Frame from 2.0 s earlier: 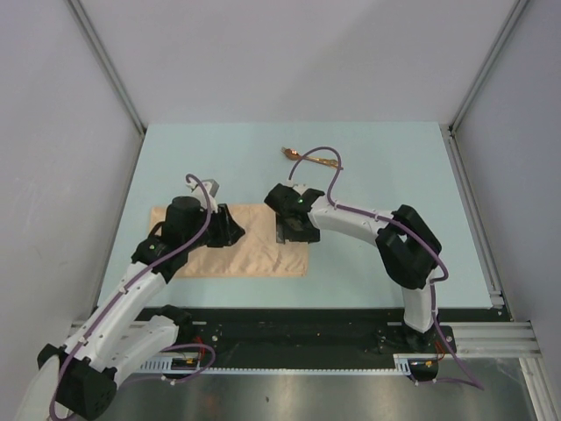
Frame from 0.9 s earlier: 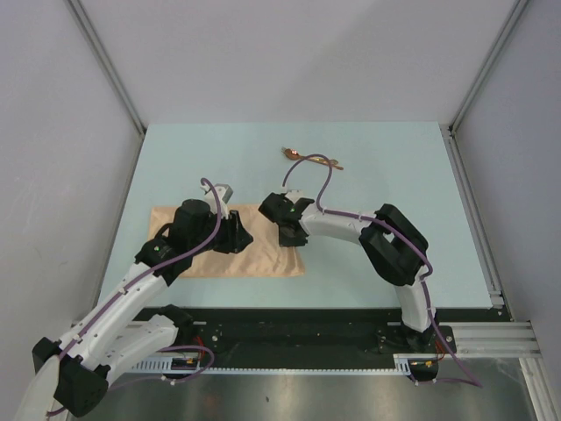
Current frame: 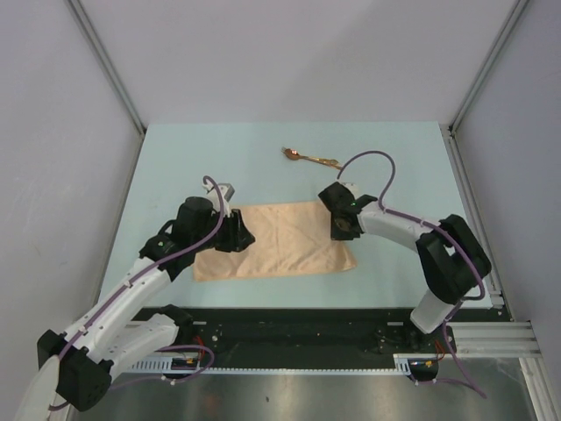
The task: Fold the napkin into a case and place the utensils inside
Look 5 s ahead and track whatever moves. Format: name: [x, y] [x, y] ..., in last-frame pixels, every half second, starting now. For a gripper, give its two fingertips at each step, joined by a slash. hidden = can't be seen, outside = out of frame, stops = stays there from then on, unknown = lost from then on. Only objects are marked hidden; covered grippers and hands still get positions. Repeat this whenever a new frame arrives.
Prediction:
peach cloth napkin: [272, 241] [278, 241] [260, 243] [254, 243] stops
robot's left gripper: [243, 237]/[254, 238] [236, 234]/[249, 235] [206, 229]/[224, 227] [203, 229]/[221, 227] [203, 229]/[221, 227] [203, 230]/[221, 227] [203, 230]/[221, 227] [203, 230]/[221, 227] [203, 230]/[221, 227] [202, 230]/[221, 228] [204, 225]/[221, 222]
robot's right gripper: [341, 238]/[341, 238] [330, 226]/[330, 226] [267, 234]/[267, 234] [245, 237]/[245, 237] [238, 236]/[238, 236] [233, 236]/[233, 236] [233, 239]/[233, 239] [232, 240]/[232, 240] [230, 240]/[230, 240] [224, 241]/[231, 242] [237, 228]/[256, 229]

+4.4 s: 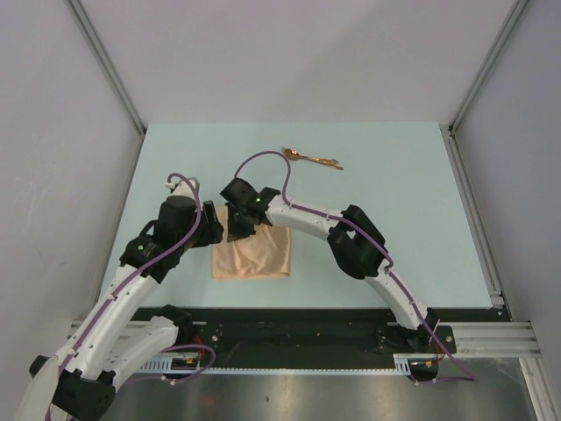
robot's left gripper: [203, 230]/[221, 227] [192, 226]/[211, 222] [245, 226]/[261, 230] [256, 226]/[268, 230] [257, 218]/[259, 219] [247, 213]/[249, 214] [252, 217]/[264, 221] [255, 222]/[256, 222] [229, 208]/[230, 208] [191, 195]/[211, 195] [202, 206]/[223, 205]
robot's right gripper: [230, 240]/[230, 240] [222, 240]/[241, 240] [283, 226]/[294, 228] [310, 225]/[318, 228] [309, 228]/[317, 231] [299, 237]/[307, 239] [298, 236]/[306, 238] [297, 234]/[304, 236] [293, 239]/[300, 241] [284, 251]/[295, 252] [276, 269]/[288, 270]

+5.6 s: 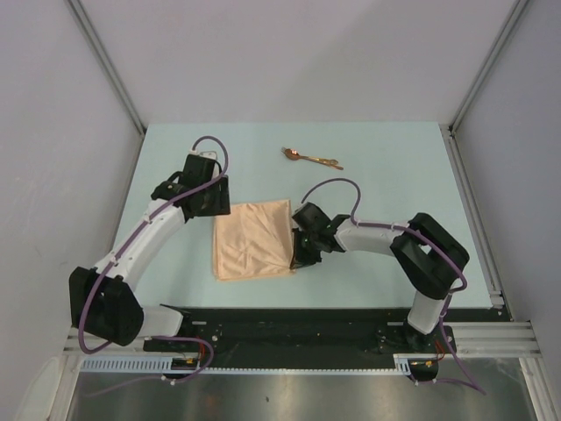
peach cloth napkin: [253, 240] [282, 221] [289, 215] [289, 215] [290, 217] [287, 237] stops
robot's left gripper: [206, 210]/[227, 209] [223, 210]/[244, 209] [241, 211]/[260, 208] [232, 223]/[249, 219] [244, 232]/[244, 232] [253, 275]/[261, 269] [234, 227]/[247, 219] [240, 222]/[246, 218] [232, 236]/[245, 232] [224, 244]/[235, 240] [225, 247]/[237, 242]
robot's right gripper: [293, 266]/[293, 266] [331, 219]/[331, 219] [333, 203]/[354, 207] [309, 237]/[328, 242] [315, 237]/[334, 243] [315, 210]/[333, 216] [312, 204]/[322, 206] [316, 200]/[319, 201] [308, 205]/[328, 206] [244, 255]/[249, 255] [244, 277]/[246, 277]

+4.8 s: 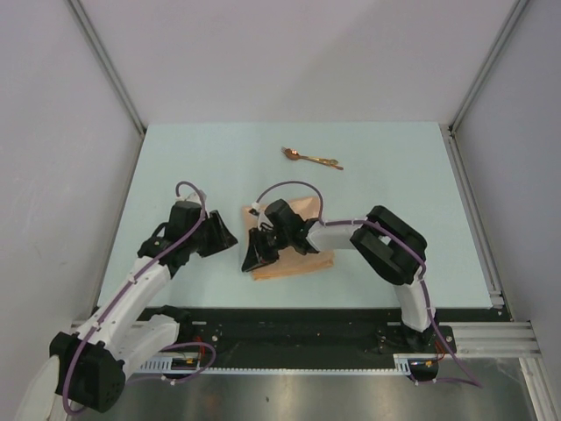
robot's left gripper: [224, 245]/[236, 241] [225, 247]/[237, 242] [243, 267]/[257, 263] [249, 273]/[258, 270] [251, 275]/[254, 274] [251, 279]/[254, 278] [240, 273]/[249, 271] [250, 262]/[254, 260] [249, 276]/[252, 275] stops
robot's right gripper: [243, 269]/[246, 269] [244, 283]/[246, 283] [280, 236]/[290, 237] [329, 258]/[339, 260] [330, 256]/[335, 257] [328, 258]/[332, 259] [327, 260]/[327, 260] [286, 225]/[286, 225] [264, 225]/[264, 225] [257, 218]/[257, 218] [253, 215]/[253, 215]

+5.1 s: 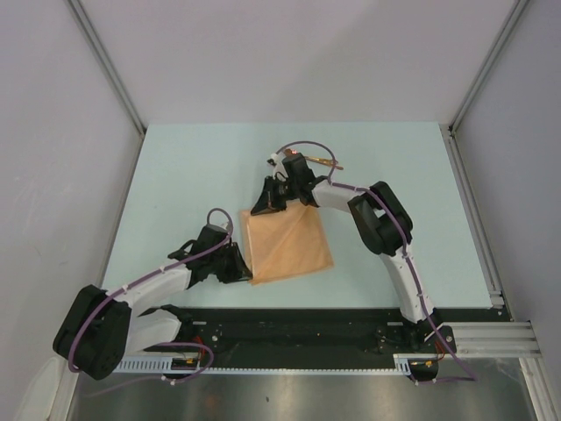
robot's left gripper: [249, 277]/[252, 276] [249, 278]/[252, 277] [248, 279]/[251, 277] [247, 280]/[250, 279] [237, 268]/[244, 265] [258, 265]/[259, 265] [256, 279]/[257, 278] [257, 279]/[260, 279] [240, 239]/[253, 232] [225, 232]/[233, 227] [230, 235]/[238, 229]
robot's right gripper: [252, 214]/[252, 214] [250, 214]/[250, 214] [248, 213]/[248, 213] [248, 211]/[249, 211] [244, 205]/[249, 207] [283, 200]/[289, 202] [300, 209]/[302, 211] [308, 196]/[311, 198] [304, 196]/[318, 198] [242, 254]/[247, 253] [246, 278]/[249, 278]

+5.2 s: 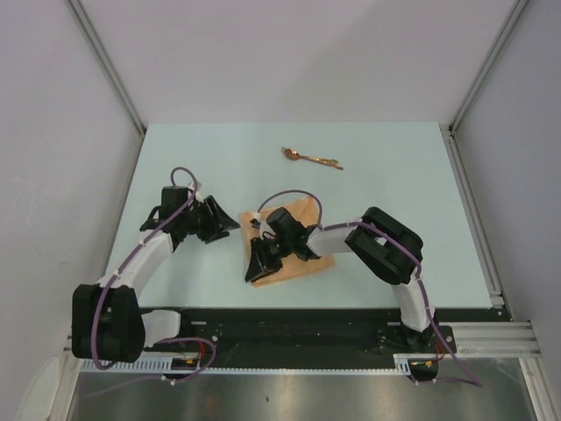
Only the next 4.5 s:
robot's left gripper: [229, 233]/[238, 225] [231, 224]/[241, 216] [237, 208]/[248, 202] [239, 218]/[249, 213] [240, 219]/[246, 216] [241, 219]/[247, 216] [239, 220]/[247, 216] [232, 222]/[247, 215] [238, 227]/[252, 217] [241, 233]/[253, 224]
robot's right gripper: [246, 280]/[250, 280] [243, 261]/[256, 257] [267, 265]/[279, 263] [250, 259]/[263, 254] [246, 276]/[256, 269] [249, 282]/[259, 275] [255, 278]/[259, 275] [260, 275]/[260, 275] [261, 263]/[261, 263] [264, 261]/[264, 261]

